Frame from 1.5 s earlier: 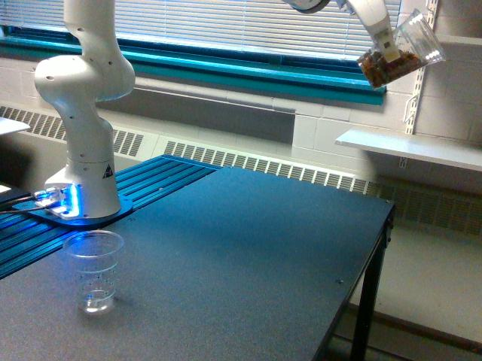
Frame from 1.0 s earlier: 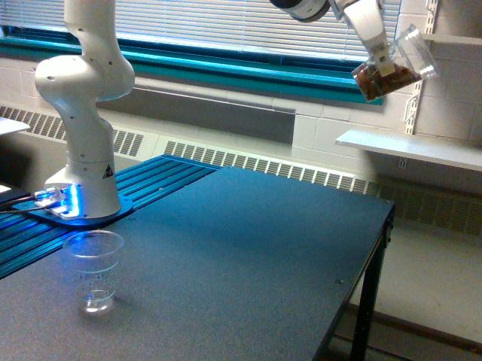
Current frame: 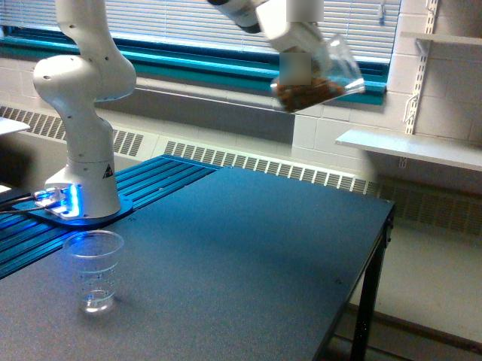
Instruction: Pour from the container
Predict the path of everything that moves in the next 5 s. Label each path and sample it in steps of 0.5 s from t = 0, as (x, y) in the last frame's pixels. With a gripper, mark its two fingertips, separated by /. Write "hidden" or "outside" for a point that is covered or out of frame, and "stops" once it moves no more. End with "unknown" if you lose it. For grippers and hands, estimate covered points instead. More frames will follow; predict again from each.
clear plastic container: (319, 77) (259, 86) (199, 95) (154, 110) (119, 130) (89, 145) (66, 160) (61, 180) (72, 185) (79, 192) (84, 200)
brown almonds: (306, 94) (247, 101) (188, 107) (145, 121) (114, 139) (86, 152) (63, 164) (58, 180) (68, 184) (75, 193) (82, 204)
gripper: (310, 89)/(312, 90) (242, 100)/(245, 101) (189, 105)/(192, 106) (137, 122)/(142, 122) (110, 143)/(115, 144) (83, 153)/(88, 154) (61, 167)/(66, 167) (57, 180)/(62, 181) (66, 185)/(71, 185) (73, 191)/(77, 191) (80, 198)/(85, 198)

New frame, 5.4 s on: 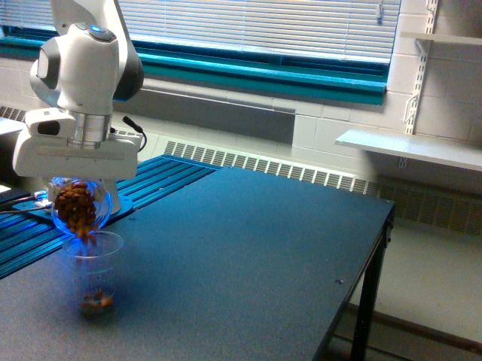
clear plastic container: (79, 204) (80, 205) (82, 205) (84, 205) (86, 205) (86, 206) (84, 205) (81, 207) (82, 208) (85, 210) (87, 213)
brown almonds: (78, 213) (78, 222) (81, 229) (84, 235) (86, 246) (87, 256) (87, 264) (87, 270) (89, 273) (90, 274) (91, 275)
gripper: (73, 201)/(78, 201) (73, 203)/(78, 203) (76, 202)/(81, 202) (75, 202)/(80, 202) (78, 202)/(82, 202) (78, 203)/(82, 203) (75, 203)/(80, 203) (71, 204)/(76, 204) (71, 205)/(76, 205) (74, 208)/(79, 208) (74, 211)/(79, 211)

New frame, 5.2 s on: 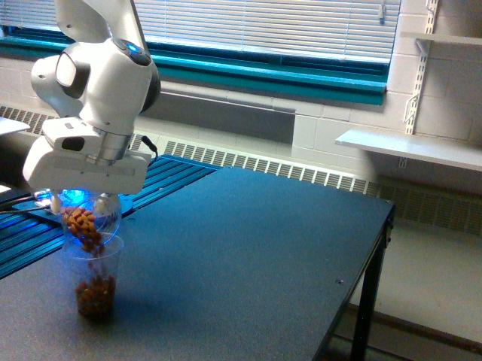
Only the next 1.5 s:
brown almonds: (92, 276) (95, 283) (95, 288) (95, 294)

